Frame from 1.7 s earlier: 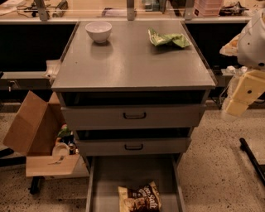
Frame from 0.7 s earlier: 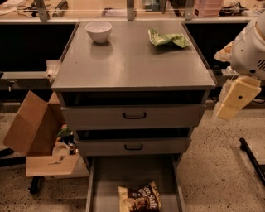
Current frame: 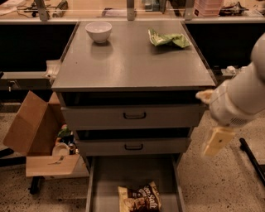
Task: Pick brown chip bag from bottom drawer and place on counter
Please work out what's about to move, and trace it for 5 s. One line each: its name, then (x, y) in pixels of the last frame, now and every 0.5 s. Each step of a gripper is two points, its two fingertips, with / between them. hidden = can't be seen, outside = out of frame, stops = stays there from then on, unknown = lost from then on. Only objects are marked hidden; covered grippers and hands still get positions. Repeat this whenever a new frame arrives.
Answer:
brown chip bag: (140, 200) (140, 200) (140, 200) (140, 200) (140, 200) (140, 200) (140, 200) (140, 200) (139, 201) (140, 200) (141, 189)
robot gripper: (196, 96)/(206, 156) (177, 127)/(187, 183) (171, 138)/(180, 191) (162, 153)/(172, 202) (154, 164)/(164, 208) (147, 172)/(156, 210) (140, 181)/(148, 210) (137, 182)/(144, 210) (137, 187)/(141, 210) (139, 191)/(139, 204) (140, 185)/(142, 193)

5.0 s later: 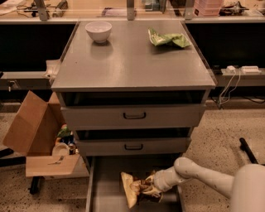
brown chip bag: (141, 189) (147, 181) (147, 177) (143, 173) (136, 165) (129, 154) (127, 148) (115, 116) (111, 93) (115, 74) (126, 57)
robot gripper: (140, 185)/(142, 193) (148, 177)/(149, 186) (149, 172)/(150, 182) (146, 167)/(147, 178) (141, 156)/(143, 170) (136, 146)/(139, 160) (133, 140)/(136, 154) (120, 101)/(123, 116) (115, 77)/(119, 93) (120, 60)/(123, 76) (132, 45)/(132, 60)

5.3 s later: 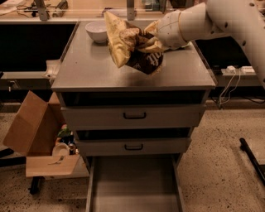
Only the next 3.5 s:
brown chip bag: (134, 46) (137, 48) (140, 49) (139, 51) (137, 54) (136, 55) (135, 53) (135, 53)
robot gripper: (140, 35)/(138, 50) (142, 36)/(140, 50) (145, 37)/(141, 50) (147, 30)/(142, 56) (149, 23)/(142, 61) (149, 15)/(141, 62) (145, 5)/(136, 54) (145, 0)/(134, 47)

